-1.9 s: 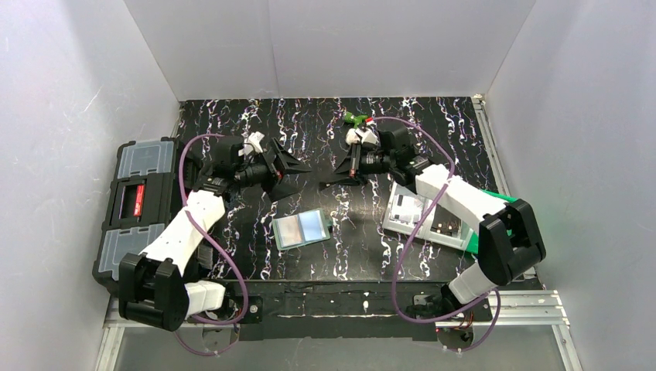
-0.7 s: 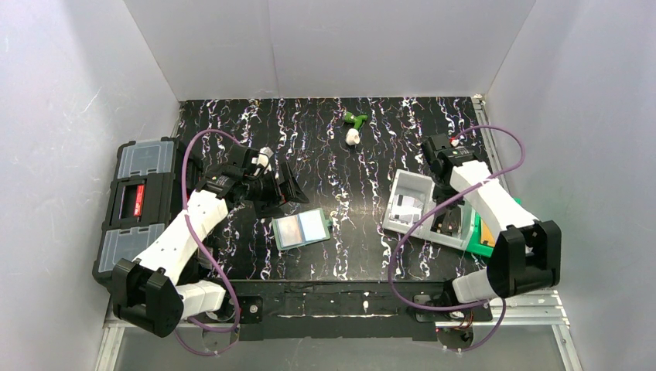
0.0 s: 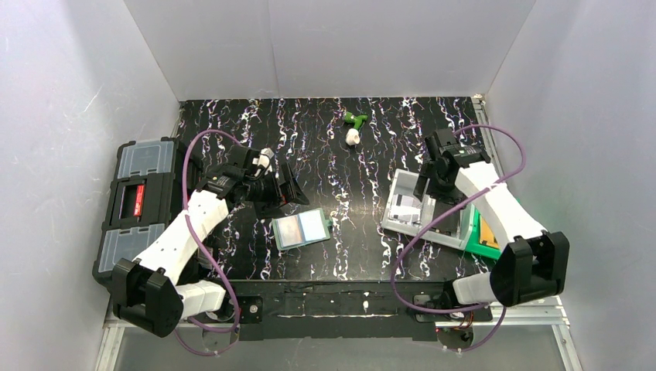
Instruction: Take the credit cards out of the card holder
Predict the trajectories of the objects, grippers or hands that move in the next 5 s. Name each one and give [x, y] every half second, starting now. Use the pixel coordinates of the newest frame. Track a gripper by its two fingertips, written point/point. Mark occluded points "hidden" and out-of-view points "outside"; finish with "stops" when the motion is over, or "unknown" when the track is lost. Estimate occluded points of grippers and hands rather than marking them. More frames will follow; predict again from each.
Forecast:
robot's left gripper: [285, 211]/[308, 202] [275, 217]/[300, 207] [248, 239]/[272, 223] [239, 225]/[263, 205] [240, 223]/[262, 200] [247, 228]/[269, 207] [264, 235]/[278, 223] [283, 234]/[284, 233] [292, 227]/[293, 227] [303, 223]/[303, 223] [318, 224]/[318, 224]
robot's right gripper: [422, 199]/[451, 208] [360, 213]/[387, 216] [308, 222]/[326, 221] [282, 231]/[300, 227] [281, 233]/[301, 227] [285, 232]/[301, 228] [297, 229]/[303, 229] [296, 225]/[300, 226] [291, 222]/[303, 224] [302, 210]/[321, 213] [322, 215]/[342, 217]

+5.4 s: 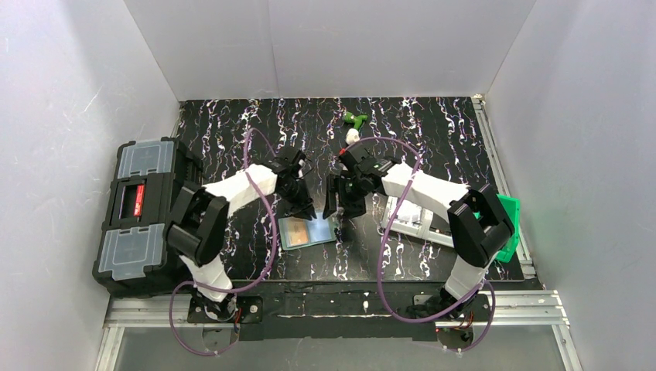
robot's left gripper: [313, 217]/[315, 217] [285, 226]/[286, 225] [289, 233]/[289, 233] [295, 233]/[295, 233] [300, 233]/[300, 233] [292, 233]/[294, 232] [289, 234]/[289, 234] [282, 231]/[282, 231] [281, 227]/[281, 227] [286, 234]/[286, 234] [297, 233]/[297, 233]
robot's right gripper: [323, 217]/[341, 219] [295, 224]/[312, 224] [295, 230]/[311, 230] [297, 231]/[314, 232] [297, 229]/[316, 232] [298, 229]/[317, 232] [296, 229]/[318, 226] [295, 233]/[318, 226] [299, 234]/[318, 228] [299, 233]/[316, 231] [299, 230]/[313, 232]

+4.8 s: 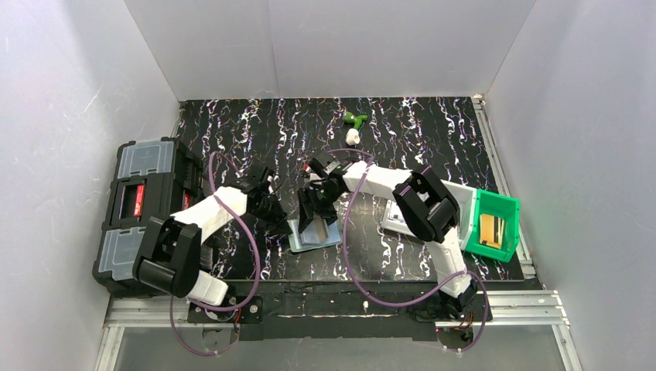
robot's left gripper: [292, 232]/[292, 232] [300, 231]/[300, 231] [303, 229]/[303, 229] [313, 224]/[313, 224] [319, 228]/[320, 227] [311, 226]/[314, 225] [318, 231]/[320, 231] stops
robot's right gripper: [299, 231]/[314, 232] [296, 227]/[314, 231] [298, 222]/[318, 227] [314, 223]/[335, 227] [332, 215]/[351, 219] [327, 224]/[338, 226] [333, 228]/[338, 228] stops

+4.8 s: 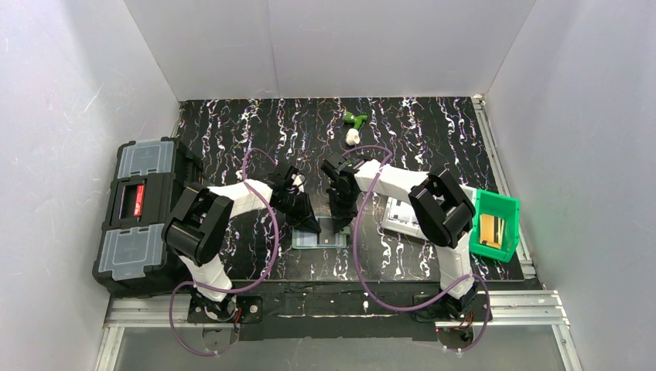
black credit card: [327, 231] [326, 231] [326, 231] [325, 231] [322, 231] [319, 231] [316, 232] [312, 230] [307, 226] [303, 228] [302, 230]
robot's left gripper: [320, 231]/[321, 231] [320, 231]/[320, 231] [316, 227]/[316, 227] [316, 235]/[320, 233] [318, 235]/[318, 235] [316, 235]/[316, 235] [308, 236]/[308, 236] [301, 233]/[301, 233] [298, 226]/[298, 226] [304, 208]/[304, 208] [294, 221]/[302, 219]
robot's right gripper: [335, 231]/[335, 231] [336, 231]/[336, 231] [336, 231]/[336, 231] [333, 232]/[335, 232] [333, 232]/[335, 232] [327, 232]/[336, 232] [326, 232]/[336, 232] [326, 230]/[337, 231] [328, 217]/[349, 219] [321, 198]/[340, 206] [318, 205]/[335, 212]

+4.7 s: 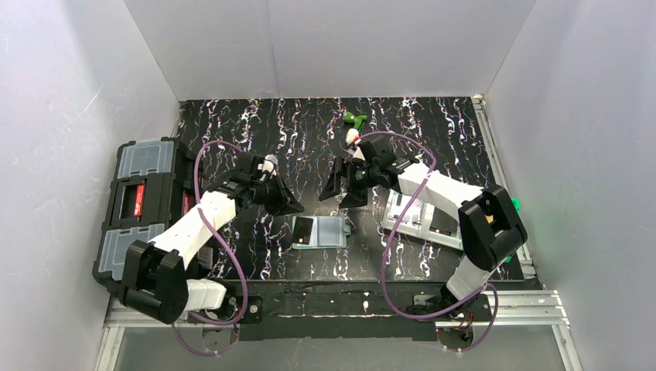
green card holder: [320, 233] [320, 233] [320, 233] [321, 233] [322, 233] [322, 232] [323, 232] [334, 222] [353, 206] [352, 217] [341, 231]
black credit card: [302, 231] [302, 230] [302, 230] [304, 230] [305, 231] [306, 230] [306, 230] [319, 219] [341, 202] [341, 211] [329, 226]
robot's left gripper: [303, 209]/[303, 209] [295, 225]/[297, 224] [293, 232]/[293, 232] [295, 231]/[295, 231] [295, 225]/[296, 225] [299, 232]/[299, 232] [300, 233]/[300, 233] [298, 234]/[299, 234] [283, 215]/[309, 210] [291, 224]/[313, 218] [301, 235]/[305, 233]
robot's right gripper: [320, 197]/[338, 206] [316, 213]/[327, 218] [305, 225]/[316, 228] [306, 228]/[316, 232] [306, 228]/[317, 232] [306, 228]/[317, 232] [307, 229]/[313, 231] [308, 228]/[308, 228] [336, 199]/[336, 199] [339, 212]/[339, 212] [321, 236]/[321, 236]

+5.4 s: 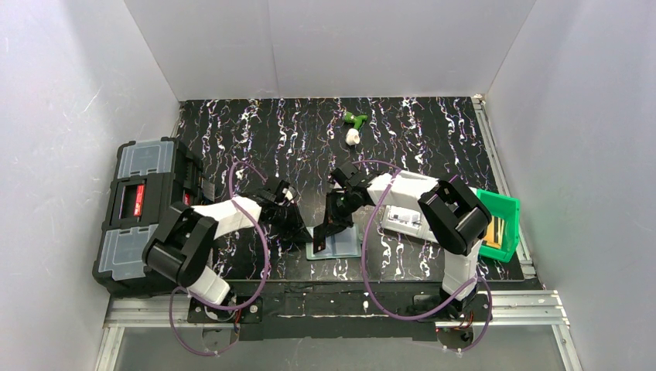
black credit card: [320, 239] [323, 242] [322, 242] [322, 241] [341, 225] [385, 213] [445, 212] [444, 217] [446, 218] hidden hidden
robot's left gripper: [313, 240]/[313, 240] [314, 242]/[314, 242] [314, 242]/[314, 242] [314, 242]/[314, 242] [314, 242]/[314, 242] [311, 225]/[311, 225] [310, 218]/[311, 218] [309, 218]/[310, 218] [306, 222]/[309, 221] [273, 224]/[277, 222] [270, 226]/[274, 224]
robot's right gripper: [320, 237]/[321, 237] [324, 241]/[329, 242] [327, 240]/[330, 241] [323, 240]/[325, 240] [331, 237]/[331, 237] [397, 198]/[397, 198] [453, 208]/[453, 208] [440, 208]/[460, 211] [397, 195]/[424, 201] [316, 232]/[343, 228] [307, 244]/[332, 238]

